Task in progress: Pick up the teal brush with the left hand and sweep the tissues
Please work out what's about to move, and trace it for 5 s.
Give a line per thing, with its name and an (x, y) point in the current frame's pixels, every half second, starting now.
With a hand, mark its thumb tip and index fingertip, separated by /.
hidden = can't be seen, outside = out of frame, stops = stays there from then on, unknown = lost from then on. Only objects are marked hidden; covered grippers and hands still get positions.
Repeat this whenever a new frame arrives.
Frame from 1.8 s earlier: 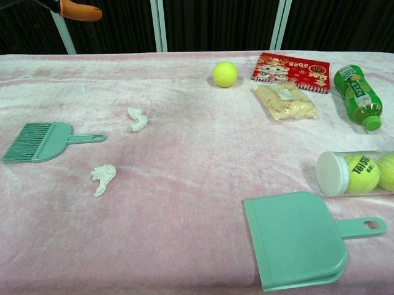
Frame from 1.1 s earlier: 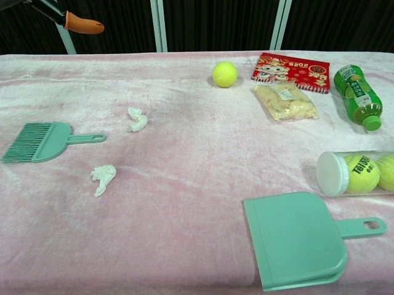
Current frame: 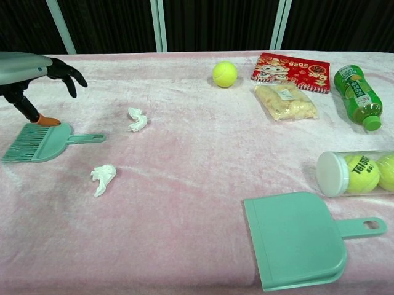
teal brush: (48, 142) (48, 142) (48, 142) (48, 142) (48, 142) (50, 137) (46, 142) (57, 166) (100, 149) (144, 123) (162, 76)
crumpled white tissue: (103, 178) (103, 178) (103, 178) (103, 178) (103, 178) (103, 178) (103, 178) (103, 178) (112, 172) (129, 164) (162, 153)
left robot hand: (60, 123)/(86, 86) (65, 137)/(83, 116) (73, 142)/(88, 125) (81, 145)/(92, 130) (84, 146)/(92, 134) (86, 135)/(93, 123) (82, 135)/(90, 123) (92, 155)/(100, 143) (130, 131)/(134, 119) (165, 98)/(167, 85) (174, 42)/(172, 30)

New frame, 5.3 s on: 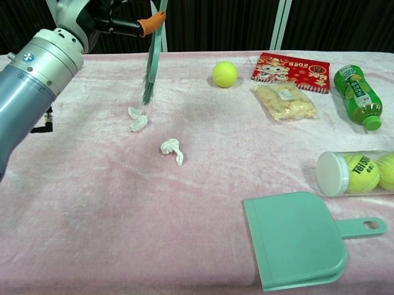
teal brush: (154, 52) (131, 88) (135, 104) (168, 92) (217, 65) (184, 73) (160, 107) (172, 118) (206, 99) (219, 66) (161, 74)
crumpled white tissue: (173, 150) (173, 150) (173, 150) (173, 150) (173, 150) (173, 150) (173, 150) (179, 150) (195, 150) (205, 150) (205, 150)
crumpled white tissue: (138, 120) (138, 120) (138, 121) (157, 121) (173, 128) (173, 128) (173, 128) (180, 130) (201, 131) (221, 128) (227, 127)
left robot hand: (165, 14)/(159, 2) (148, 61)/(150, 50) (154, 81)/(155, 71) (183, 64)/(182, 54) (224, 22)/(221, 11) (202, 35)/(201, 25) (184, 84)/(186, 74) (194, 96)/(196, 86) (221, 67)/(220, 55) (232, 31)/(231, 17) (186, 54)/(190, 39)

